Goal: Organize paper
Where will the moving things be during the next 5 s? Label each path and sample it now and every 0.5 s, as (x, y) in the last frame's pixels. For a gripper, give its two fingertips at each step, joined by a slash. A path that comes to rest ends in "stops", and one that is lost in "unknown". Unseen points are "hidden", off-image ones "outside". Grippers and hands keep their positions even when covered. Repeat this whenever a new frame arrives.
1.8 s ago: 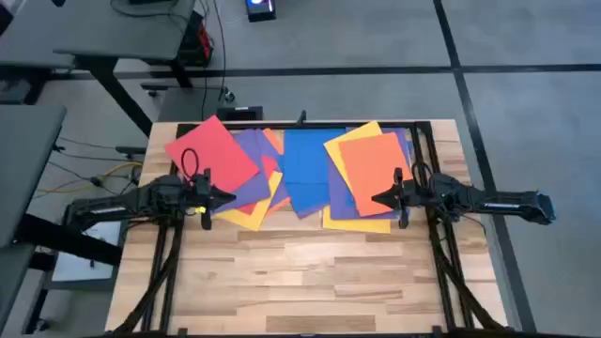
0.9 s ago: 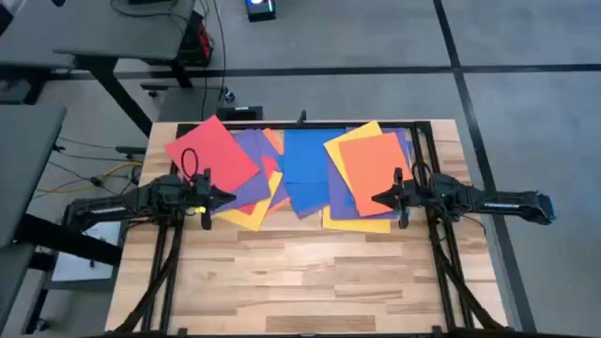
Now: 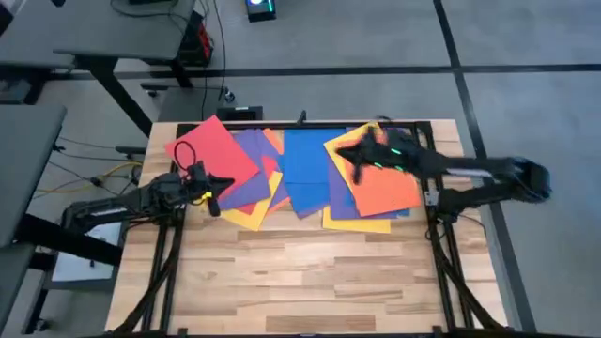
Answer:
left gripper: (235, 180)/(235, 180) (240, 173)/(240, 172) (248, 169)/(248, 166) (257, 173)/(257, 166) stops
right gripper: (335, 150)/(335, 150) (321, 146)/(322, 147) (312, 141)/(315, 144) (321, 135)/(326, 140) (323, 135)/(328, 140) (325, 137)/(330, 143) (329, 147)/(336, 155) (333, 142)/(344, 150) (334, 143)/(345, 151) (338, 140)/(348, 148) (349, 126)/(360, 132)

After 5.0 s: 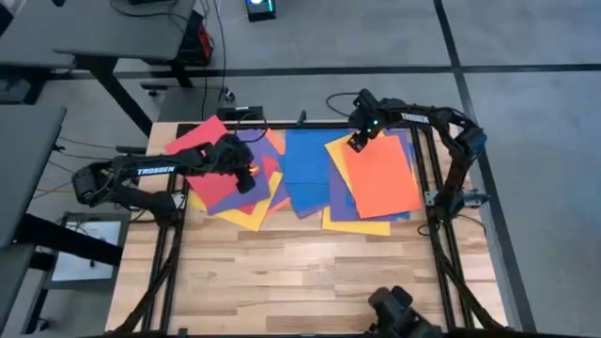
orange paper sheet: (379, 176) (380, 177) (381, 188) (381, 190) (381, 190) (381, 190) (381, 189) (381, 188) (380, 183) stops
yellow paper sheet: (368, 169) (368, 172) (369, 181) (369, 182) (369, 182) (369, 182) (369, 182) (369, 180) (368, 176) stops
purple paper sheet: (379, 167) (379, 168) (379, 179) (379, 180) (379, 180) (379, 180) (379, 180) (379, 178) (379, 173) stops
left gripper: (254, 172)/(254, 165) (254, 172)/(254, 165) (254, 172)/(254, 165) (256, 172)/(256, 165) (270, 177)/(269, 167) stops
right gripper: (349, 126)/(360, 132) (345, 130)/(357, 136) (349, 135)/(362, 141) (364, 127)/(374, 134) (362, 150)/(368, 159) (363, 196)/(367, 200) (357, 217)/(362, 217) (350, 231)/(357, 227) (348, 229)/(358, 223) stops

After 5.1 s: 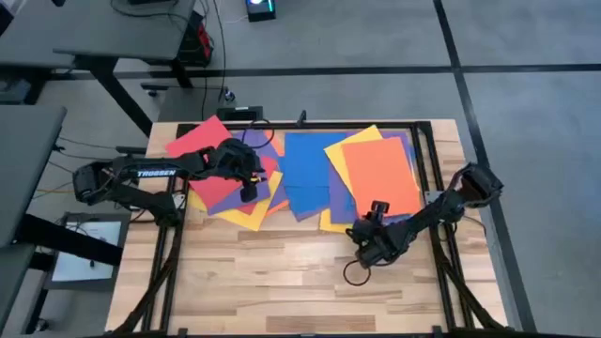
orange paper sheet: (380, 178) (380, 178) (383, 175) (380, 175) (332, 204) (323, 209) (328, 205) (350, 226) (376, 246) (393, 269) (401, 272)
yellow paper sheet: (367, 171) (367, 171) (367, 170) (366, 170) (319, 207) (310, 214) (314, 213) (316, 212) (319, 205) stops
left gripper: (267, 179)/(265, 170) (267, 179)/(265, 170) (267, 179)/(265, 170) (267, 179)/(265, 170) (270, 187)/(269, 178) (270, 221)/(272, 212) (279, 237)/(281, 227) (282, 235)/(283, 226) (285, 227)/(285, 220) stops
right gripper: (346, 231)/(357, 222) (346, 229)/(357, 220) (345, 218)/(356, 210) (341, 215)/(352, 209) (337, 239)/(341, 237) (336, 241)/(339, 239) (335, 238)/(338, 236) (353, 261)/(356, 259) (364, 286)/(367, 284) (359, 291)/(362, 288) (366, 294)/(369, 291)

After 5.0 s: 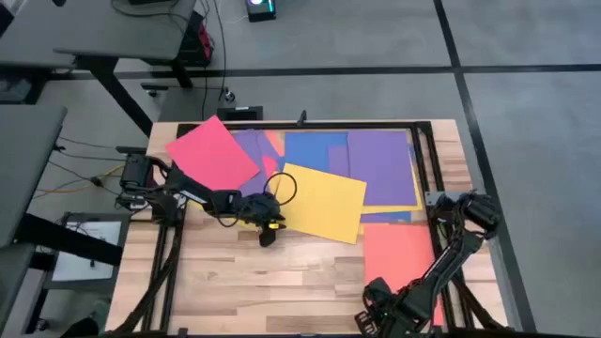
yellow paper sheet: (320, 203) (320, 203) (316, 204) (315, 204) (316, 204) (317, 205) (320, 221) (298, 246) (294, 253) stops
purple paper sheet: (380, 168) (380, 168) (380, 168) (380, 168) (380, 168) (380, 168) (379, 170) (369, 173) (366, 170) (364, 166) (363, 162)
blue paper sheet: (316, 160) (316, 160) (316, 160) (316, 160) (316, 160) (316, 160) (315, 167) (307, 181) (305, 179) (304, 173) (302, 167)
left gripper: (285, 226)/(285, 219) (283, 228)/(283, 220) (271, 234)/(272, 227) (261, 235)/(262, 229) (256, 231)/(258, 225) (286, 216)/(291, 212) (306, 237)/(304, 230) (292, 259)/(290, 252) (293, 268)/(291, 260) (298, 273)/(295, 265) (301, 276)/(298, 267)
right gripper: (366, 294)/(369, 291) (358, 292)/(365, 284) (334, 243)/(343, 240) (319, 217)/(328, 216) (317, 233)/(325, 231) (318, 224)/(330, 226) (332, 221)/(343, 220) (336, 232)/(346, 228) (337, 222)/(346, 218) (339, 208)/(344, 202) (337, 196)/(341, 190)

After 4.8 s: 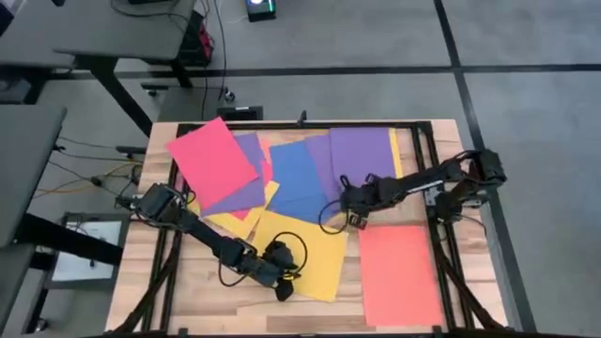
yellow paper sheet: (296, 255) (296, 255) (296, 254) (293, 262) (289, 272) (290, 272) (300, 267) (302, 266) (304, 264) (308, 268) (309, 269)
blue paper sheet: (303, 169) (301, 163) (299, 157) (300, 165) (301, 170) stops
left gripper: (300, 276)/(298, 268) (301, 275)/(299, 267) (302, 274)/(300, 266) (298, 281)/(296, 272) (287, 293)/(285, 283) (269, 295)/(266, 286) (276, 280)/(276, 273) (274, 281)/(273, 274) (272, 282)/(270, 274) (274, 276)/(272, 268) (281, 276)/(281, 266)
right gripper: (340, 199)/(344, 192) (332, 192)/(336, 185) (324, 184)/(328, 178) (328, 203)/(331, 197) (331, 226)/(335, 220) (331, 248)/(335, 244) (335, 259)/(340, 256) (337, 263)/(341, 260) (338, 267)/(343, 264) (341, 277)/(345, 274) (338, 271)/(343, 268)

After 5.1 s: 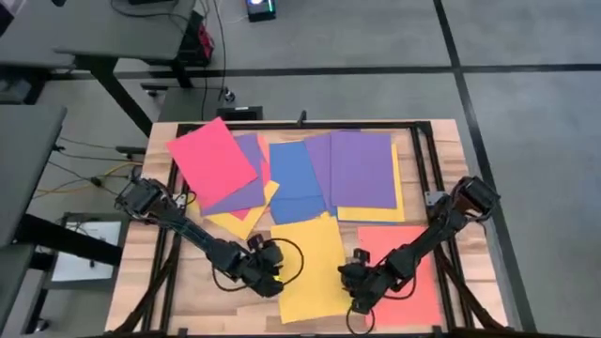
left gripper: (283, 276)/(283, 267) (284, 276)/(284, 266) (285, 275)/(285, 266) (285, 275)/(285, 266) (287, 273)/(287, 264) (286, 277)/(285, 268) (282, 289)/(282, 279) (284, 290)/(284, 281) (285, 290)/(285, 281) (284, 289)/(284, 279) (279, 283)/(279, 273)
right gripper: (337, 269)/(343, 267) (339, 280)/(343, 271) (340, 290)/(343, 275) (342, 300)/(343, 280) (342, 305)/(345, 284) (339, 299)/(343, 284) (332, 282)/(337, 279) (327, 272)/(331, 270) (326, 271)/(330, 269) (327, 268)/(330, 266) (326, 238)/(330, 237)

